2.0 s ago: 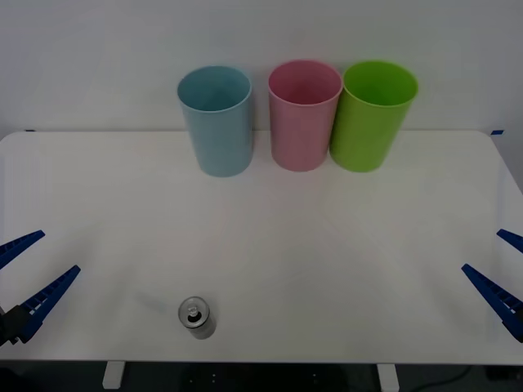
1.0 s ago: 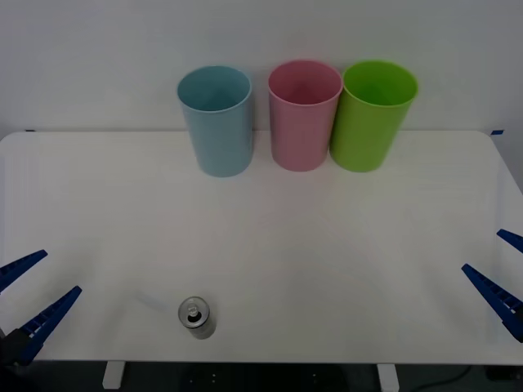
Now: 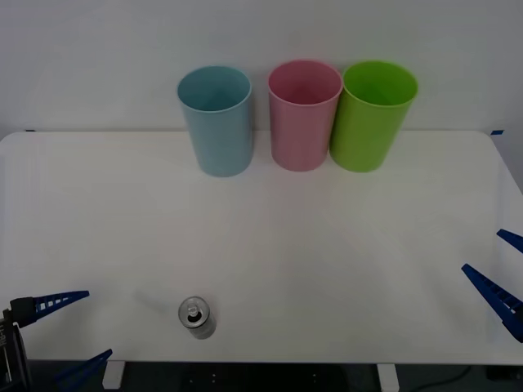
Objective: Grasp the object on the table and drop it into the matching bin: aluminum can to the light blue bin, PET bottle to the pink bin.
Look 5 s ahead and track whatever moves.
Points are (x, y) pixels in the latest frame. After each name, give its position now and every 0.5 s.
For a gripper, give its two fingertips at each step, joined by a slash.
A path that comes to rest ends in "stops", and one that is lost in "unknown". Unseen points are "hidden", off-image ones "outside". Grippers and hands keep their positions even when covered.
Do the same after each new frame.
aluminum can: (197, 318) (197, 318) (197, 318) (197, 318) (197, 318) (197, 318) (197, 317) (196, 316) (196, 310) (177, 283) (151, 249)
robot's left gripper: (108, 347)/(87, 294) (136, 352)/(119, 298) (162, 354)/(147, 300) (185, 349)/(167, 296) (199, 341)/(181, 289) (208, 337)/(190, 286) (214, 336)/(196, 286) (212, 325)/(201, 295) (209, 307)/(208, 304) (209, 279)/(208, 276) (176, 243)/(174, 241)

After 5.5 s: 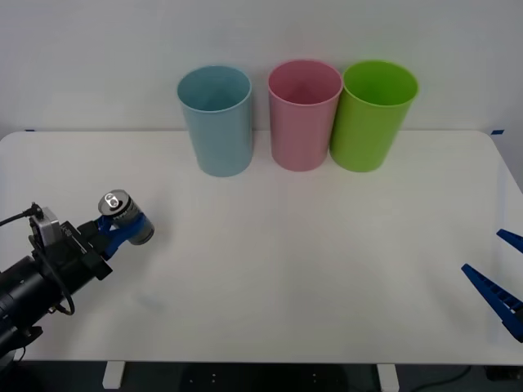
aluminum can: (127, 217) (127, 164) (127, 111) (129, 61) (149, 51) (170, 41) (188, 34) (201, 35) (211, 35) hidden hidden
robot's left gripper: (136, 205)/(134, 204) (114, 153)/(112, 152) (112, 90)/(110, 89) (145, 49)/(143, 48) (171, 34)/(168, 34) (186, 31)/(184, 31) (203, 28)/(200, 27) (217, 29)/(214, 28) (226, 30)/(208, 26) (237, 31)/(195, 22) (212, 35)/(175, 28)

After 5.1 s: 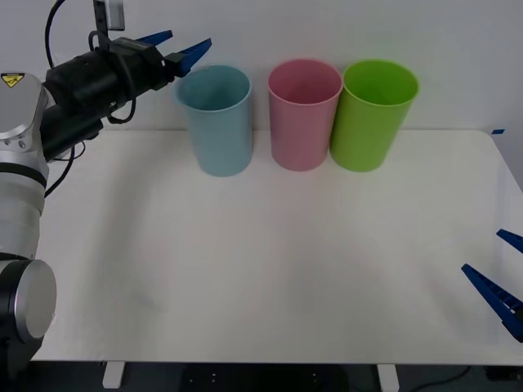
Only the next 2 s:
robot's left gripper: (200, 42)/(166, 34) (144, 82)/(112, 68) (84, 151)/(52, 123) (45, 206)/(14, 171) (27, 253)/outside

